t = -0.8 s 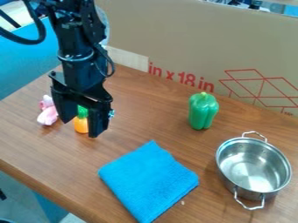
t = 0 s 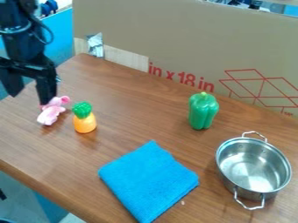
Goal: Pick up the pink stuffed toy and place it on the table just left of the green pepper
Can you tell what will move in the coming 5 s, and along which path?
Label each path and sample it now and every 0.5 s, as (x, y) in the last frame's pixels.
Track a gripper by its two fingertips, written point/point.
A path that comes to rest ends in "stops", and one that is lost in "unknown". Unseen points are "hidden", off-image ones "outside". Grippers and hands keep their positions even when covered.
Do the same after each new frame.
pink stuffed toy: (52, 110) (52, 110) (52, 110) (52, 110) (49, 110) (58, 99) (78, 81) (104, 73) (149, 100) (142, 111) (150, 117)
black robot gripper: (14, 96)/(44, 104) (5, 103)/(35, 102) (9, 101)/(39, 96) (20, 98)/(52, 93) (28, 108)/(59, 103) (46, 104)/(74, 101) (70, 86)/(92, 87) (98, 77)/(115, 81) (143, 104)/(158, 110) (136, 116)/(151, 122) (142, 121)/(162, 128)

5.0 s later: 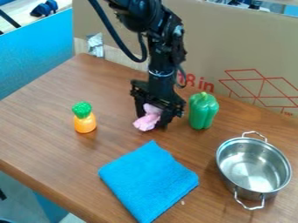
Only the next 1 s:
pink stuffed toy: (150, 117) (154, 117) (157, 117)
black robot gripper: (142, 121)/(162, 128) (125, 104)/(151, 111) (99, 87)/(129, 95)

